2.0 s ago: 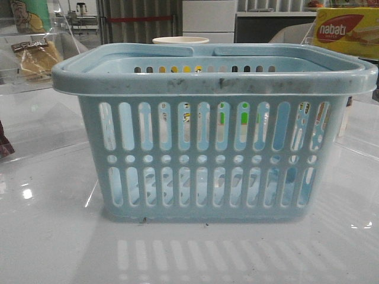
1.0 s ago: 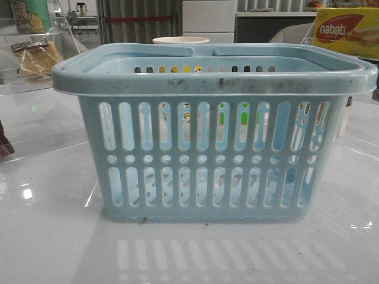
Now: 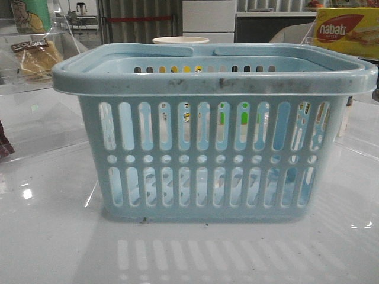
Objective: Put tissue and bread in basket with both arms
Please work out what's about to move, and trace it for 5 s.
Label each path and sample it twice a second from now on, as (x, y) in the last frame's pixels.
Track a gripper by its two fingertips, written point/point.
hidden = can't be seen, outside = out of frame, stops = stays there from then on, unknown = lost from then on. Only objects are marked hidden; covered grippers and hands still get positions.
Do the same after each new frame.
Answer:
black tissue pack: (377, 88) (377, 88) (377, 88) (377, 88) (377, 88) (377, 88) (377, 88) (377, 88) (376, 45) hidden (226, 35)
right gripper: outside outside outside outside outside outside (370, 40)/(378, 41) (361, 51)/(378, 55) (369, 29)/(378, 31) outside (210, 12)/(252, 15)

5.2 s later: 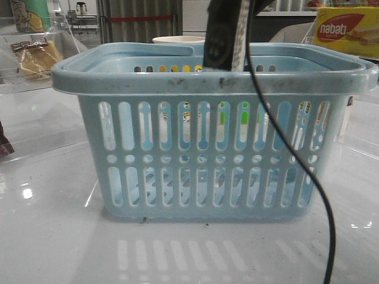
black tissue pack: (226, 35) (262, 178) (257, 180) (251, 180) (246, 181) stops
bread in clear wrapper: (38, 60) (38, 60) (38, 60) (38, 60) (38, 60) (38, 60) (38, 60) (36, 58) (31, 43) hidden hidden
left gripper: outside outside outside outside outside outside (36, 56)/(1, 58) (40, 63)/(4, 64) (25, 51)/(5, 49) outside outside
right gripper: (210, 12)/(252, 15) (184, 71)/(230, 70) outside outside outside outside outside outside outside outside outside

